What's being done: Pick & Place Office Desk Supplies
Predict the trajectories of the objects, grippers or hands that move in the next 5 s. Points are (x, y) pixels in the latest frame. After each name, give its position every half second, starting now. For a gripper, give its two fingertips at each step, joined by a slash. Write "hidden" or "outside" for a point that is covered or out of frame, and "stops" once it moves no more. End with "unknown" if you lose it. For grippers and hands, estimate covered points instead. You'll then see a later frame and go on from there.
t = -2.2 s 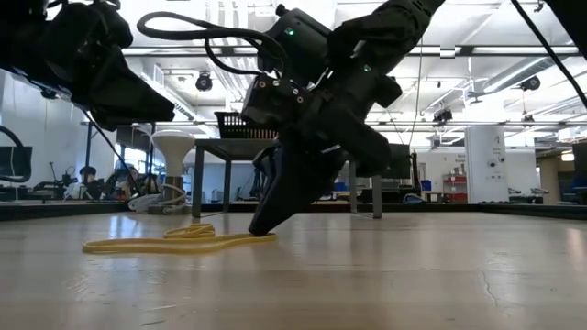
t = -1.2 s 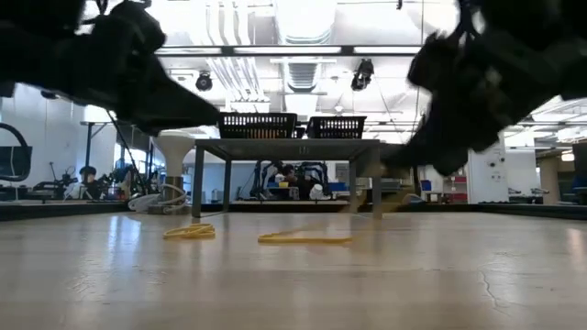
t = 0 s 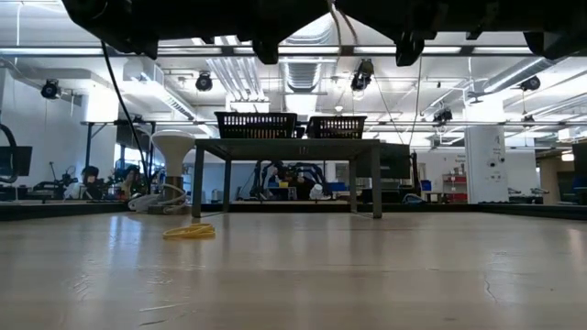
large yellow rubber band: (342, 22) (363, 62) (338, 26) hidden hidden hidden hidden hidden hidden hidden hidden
robot's left gripper: (330, 3)/outside (330, 2)/outside outside outside (301, 1)/(301, 1) (297, 80)/(297, 80) (274, 112)/(274, 112) (252, 122)/(253, 124) (266, 84)/(266, 80) (234, 63)/(230, 59) (165, 132)/(163, 126)
robot's right gripper: (336, 4)/(336, 4) outside outside (382, 2)/(380, 14) (367, 36)/(365, 44) (357, 45)/(356, 51) (359, 36)/(359, 43) (360, 31)/(359, 38) (351, 46)/(351, 52) (302, 120)/(303, 127) (236, 184)/(228, 186)

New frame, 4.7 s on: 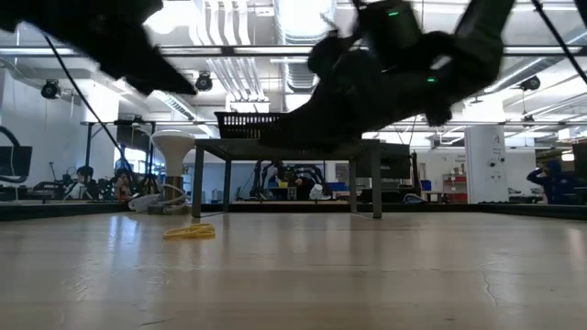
yellow rubber band: (190, 232) (190, 232) (196, 230) (214, 201) (230, 142) (230, 88) (230, 48) (226, 64) (226, 92) (254, 61) (256, 62)
robot's left gripper: (200, 88)/(196, 84) (157, 149)/(155, 143) (157, 149)/(155, 143) (156, 150)/(154, 145) (194, 87)/(193, 80) (223, 48)/(220, 25) (256, 55)/(257, 37) (254, 69)/(254, 69) (218, 115)/(218, 115) (270, 59)/(270, 59) (271, 56)/(271, 56)
robot's right gripper: (266, 132)/(264, 139) (225, 211)/(213, 208) (212, 230)/(208, 229) (237, 219)/(237, 219) (237, 72)/(237, 73) (242, 21)/(242, 21) (230, 17)/(230, 17) (237, 41)/(237, 44) (324, 112)/(322, 116) (340, 127)/(339, 130) (327, 107)/(327, 111)

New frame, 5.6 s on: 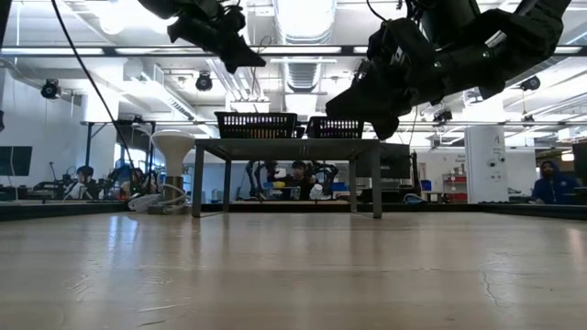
yellow rubber band: (259, 64) (249, 84) (256, 109) hidden hidden hidden hidden hidden hidden hidden hidden
robot's left gripper: (265, 63)/(265, 63) (252, 87)/(252, 87) (269, 101)/(269, 101) (270, 116)/(271, 114) (260, 112)/(262, 108) (236, 60)/(235, 59) (163, 20)/(163, 20) (132, 46)/(131, 46) (131, 70)/(130, 69) (139, 86)/(138, 85) (143, 76)/(142, 75)
robot's right gripper: (326, 109)/(326, 112) (325, 108)/(325, 111) (324, 107)/(325, 110) (324, 107)/(325, 111) (339, 100)/(339, 103) (421, 83)/(418, 88) (463, 22)/(458, 27) (471, 44)/(467, 48) (463, 74)/(460, 78) stops

